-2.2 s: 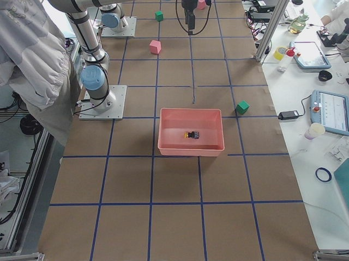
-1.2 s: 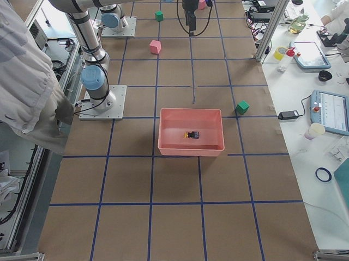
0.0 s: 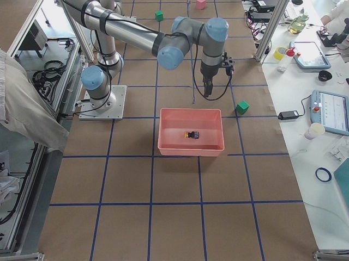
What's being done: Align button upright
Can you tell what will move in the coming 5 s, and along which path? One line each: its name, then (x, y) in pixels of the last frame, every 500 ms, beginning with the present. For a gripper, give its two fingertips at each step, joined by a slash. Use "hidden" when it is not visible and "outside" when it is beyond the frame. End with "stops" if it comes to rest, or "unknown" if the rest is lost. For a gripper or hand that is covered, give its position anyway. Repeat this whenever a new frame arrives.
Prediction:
black push button with yellow cap: (192, 135) (192, 135) (192, 135) (192, 135) (192, 135) (192, 135) (192, 135) (192, 135) (195, 136) (198, 132) (206, 107)
right gripper: (207, 97)/(207, 93) (201, 123)/(201, 118) (197, 135)/(197, 129) (194, 138)/(194, 132) (192, 141)/(192, 134) (191, 142)/(191, 135) (191, 141)/(191, 135) (191, 140)/(191, 135) (193, 138)/(193, 134) (196, 134)/(196, 130) (204, 109)/(204, 105)

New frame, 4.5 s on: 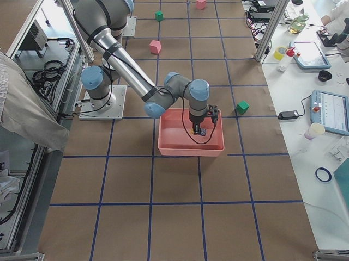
black push button with yellow cap: (198, 132) (206, 106) (208, 85) (203, 71) (197, 57) (194, 52) (193, 54) (192, 55) (191, 55) stops
right gripper: (196, 134)/(196, 130) (204, 109)/(204, 105) (207, 87)/(207, 84) (202, 73)/(202, 70) (196, 59)/(196, 56) (194, 54)/(194, 52) (193, 55)/(193, 53) (191, 56)/(191, 54) stops

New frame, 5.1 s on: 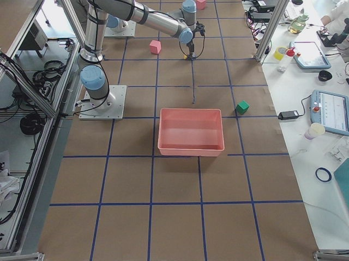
right gripper: (191, 58)/(191, 54) (193, 50)/(193, 47) (194, 45)/(194, 42) (192, 44)/(192, 41) (191, 44)/(191, 40) (190, 43)/(190, 40) (191, 44)/(191, 41) (191, 45)/(191, 42) stops

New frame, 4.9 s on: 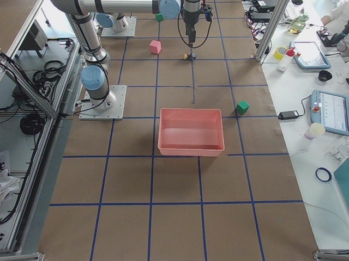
black push button with yellow cap: (190, 57) (190, 57) (190, 57) (190, 57) (190, 57) (191, 52) (194, 45) (192, 40) (190, 42) (189, 46) (190, 50)
left gripper: outside outside (185, 53)/(188, 50) (186, 55)/(188, 52) (187, 57)/(188, 55) (189, 54)/(190, 51) (192, 47)/(193, 44) (190, 41)/(193, 40) (188, 41)/(191, 42) (187, 45)/(192, 46) (188, 48)/(194, 49)

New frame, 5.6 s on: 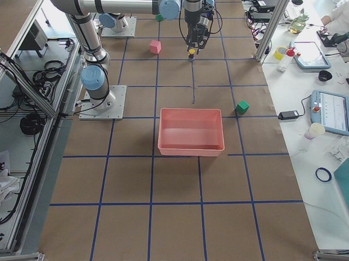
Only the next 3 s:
left gripper: (188, 51)/(197, 53) (199, 27)/(203, 26) outside outside outside outside outside

